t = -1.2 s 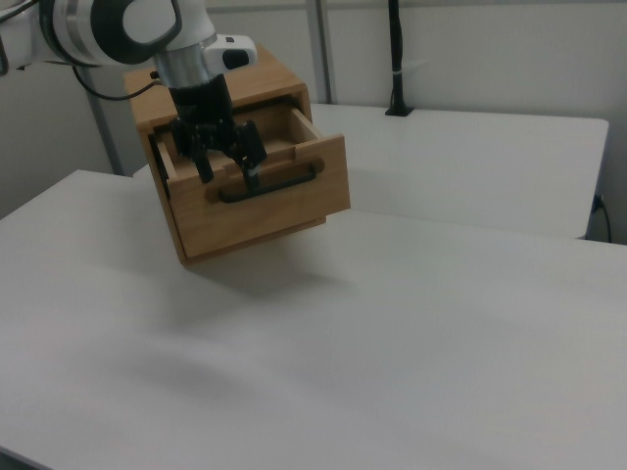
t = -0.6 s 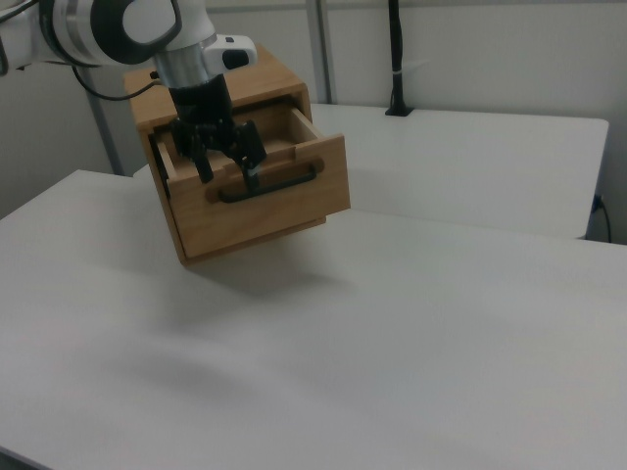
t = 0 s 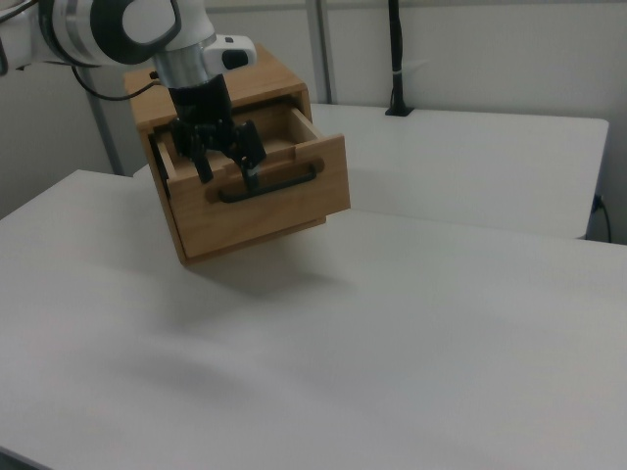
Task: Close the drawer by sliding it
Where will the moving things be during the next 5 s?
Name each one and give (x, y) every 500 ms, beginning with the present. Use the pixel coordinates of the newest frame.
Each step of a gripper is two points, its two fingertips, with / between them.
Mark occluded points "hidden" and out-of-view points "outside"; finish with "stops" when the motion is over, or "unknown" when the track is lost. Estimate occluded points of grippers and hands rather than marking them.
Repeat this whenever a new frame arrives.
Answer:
wooden drawer with black handle: (254, 177) (254, 177) (254, 177) (252, 175) (248, 171) (245, 166) (239, 158) (233, 149) (230, 145) stops
gripper: (253, 188)/(211, 181) (271, 191)/(221, 191) (301, 207)/(260, 206) (292, 209)/(292, 209) (290, 207)/(290, 207) (283, 200)/(283, 200) (267, 183)/(267, 183) (261, 167)/(260, 167) (262, 164)/(262, 164) (264, 160)/(264, 160) (269, 172)/(268, 171)

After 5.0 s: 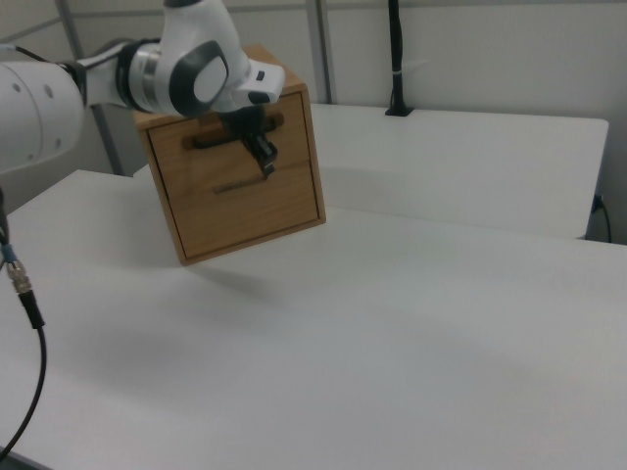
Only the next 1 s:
gripper: (271, 172)/(269, 170) (249, 172)/(239, 163) (213, 188)/(189, 168)

